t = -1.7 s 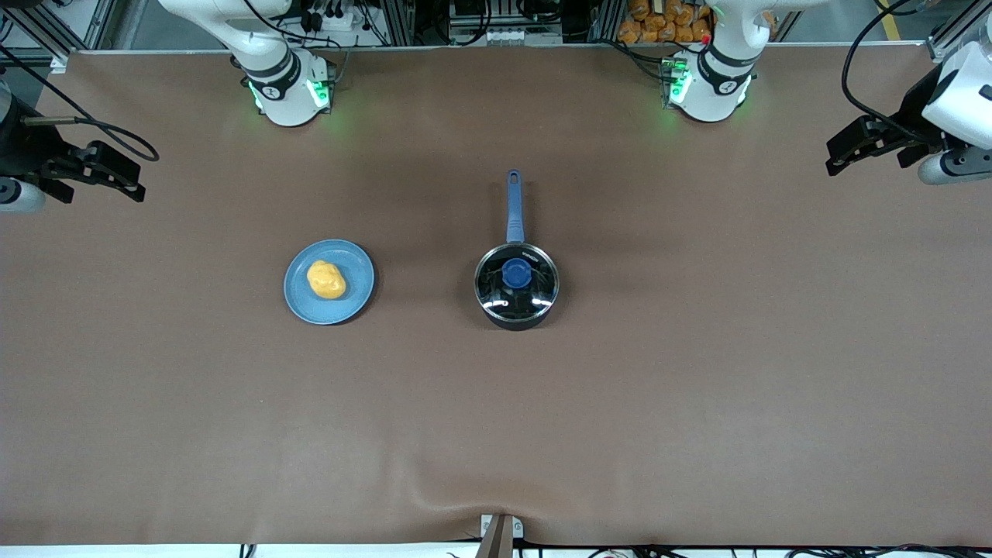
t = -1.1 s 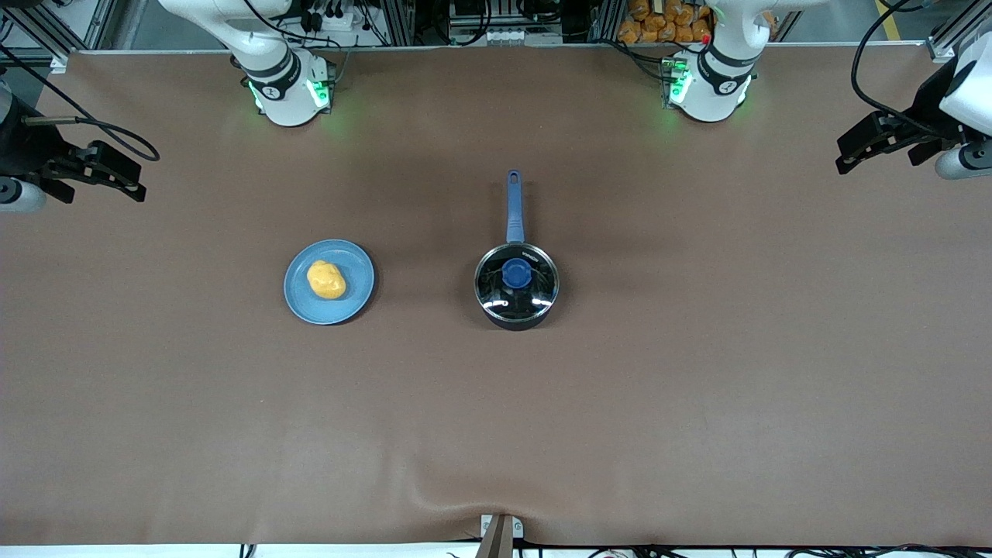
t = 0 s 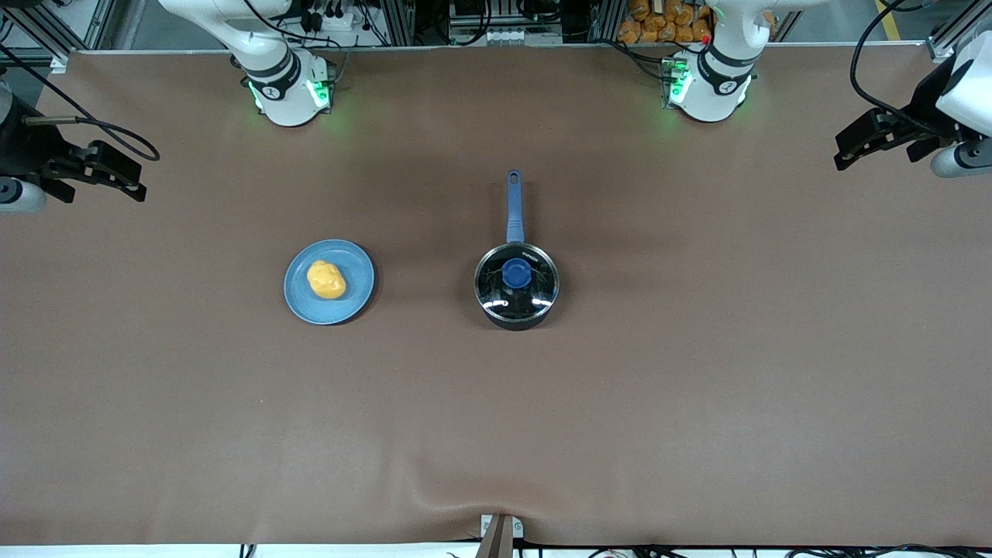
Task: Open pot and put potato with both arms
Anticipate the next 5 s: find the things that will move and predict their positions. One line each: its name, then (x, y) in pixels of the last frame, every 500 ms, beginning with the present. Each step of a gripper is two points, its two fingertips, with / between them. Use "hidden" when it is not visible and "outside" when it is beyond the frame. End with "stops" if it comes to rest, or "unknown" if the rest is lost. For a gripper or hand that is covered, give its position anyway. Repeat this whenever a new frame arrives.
robot's left gripper: (841, 165)/(906, 157) (839, 164)/(903, 157) (840, 164)/(905, 157) (840, 165)/(905, 157) (842, 165)/(906, 158) (845, 166)/(909, 158) (845, 166)/(909, 158) (845, 166)/(909, 158) (840, 168)/(904, 160) (735, 211)/(796, 209) (557, 246)/(609, 245)

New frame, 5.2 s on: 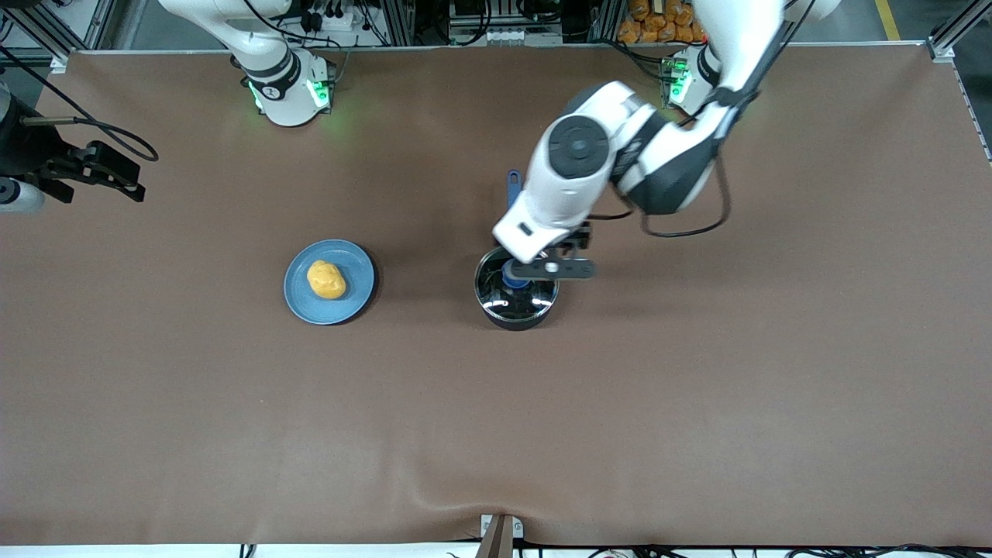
glass lid with blue knob: (516, 281) (516, 281) (516, 281) (519, 281) (547, 285) (582, 292) (691, 331) (727, 337) (744, 338) stops
robot's left gripper: (509, 249)/(559, 251) (491, 267)/(537, 267) (488, 275)/(532, 275) (495, 277)/(525, 277) (495, 277)/(523, 277) (571, 281)/(604, 276) (693, 337)/(723, 329) (730, 345)/(755, 340) (738, 342)/(769, 339) (783, 361)/(831, 360) (847, 329)/(907, 327)
robot's right gripper: (73, 196)/(139, 195) (73, 196)/(139, 195) (73, 196)/(139, 195) (73, 196)/(139, 195) (73, 196)/(139, 195) (75, 196)/(141, 195) (91, 214)/(154, 212) (151, 250)/(206, 248) (251, 275)/(295, 261) (296, 286)/(333, 264) (302, 290)/(335, 263)

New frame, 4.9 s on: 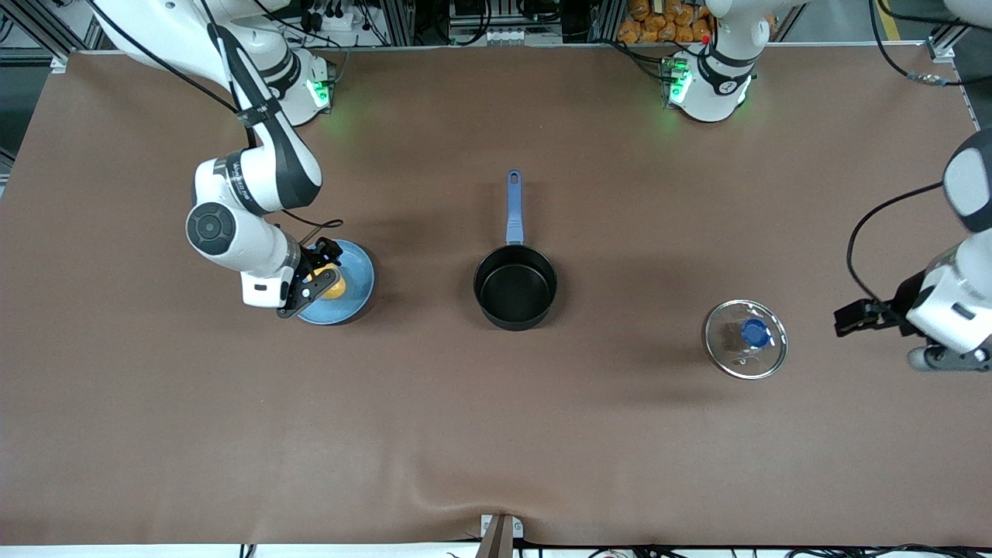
yellow potato: (325, 279) (325, 279) (325, 279) (326, 279) (325, 276) (383, 266) (462, 260) (487, 273) (508, 284) stops
robot's left gripper: (839, 338)/(896, 336) (865, 289)/(931, 287) (879, 248)/(942, 246) (871, 221)/(931, 220) (865, 179)/(928, 178) (875, 176)/(939, 174) stops
robot's right gripper: (302, 289)/(335, 263) (303, 289)/(336, 263) (308, 292)/(340, 267) (316, 290)/(337, 273) (316, 291)/(338, 274) (365, 270)/(395, 258) (467, 258)/(496, 264) (490, 281)/(518, 286) (492, 286)/(519, 291) (497, 278)/(532, 284) (492, 283)/(534, 290)

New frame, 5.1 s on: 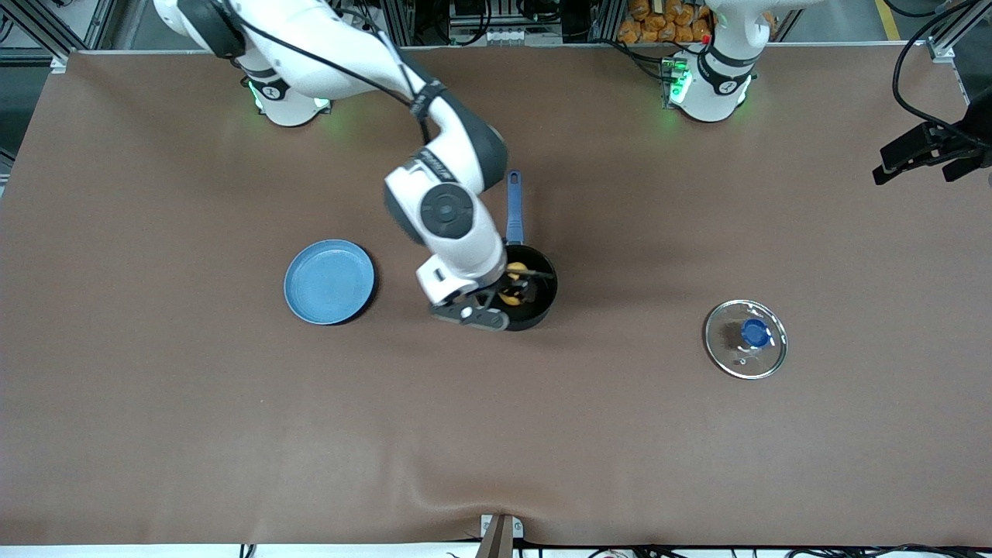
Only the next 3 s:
robot's left gripper: (879, 180)/(941, 177) (878, 180)/(941, 177) (878, 180)/(940, 177) (870, 180)/(933, 178) (865, 178)/(928, 176) (845, 172)/(909, 173) (845, 169)/(911, 170)
robot's right gripper: (478, 290)/(522, 299) (353, 319)/(401, 337) (186, 315)/(241, 324) (95, 237)/(157, 249) (51, 167)/(119, 175) (51, 177)/(120, 184) (58, 177)/(127, 183)

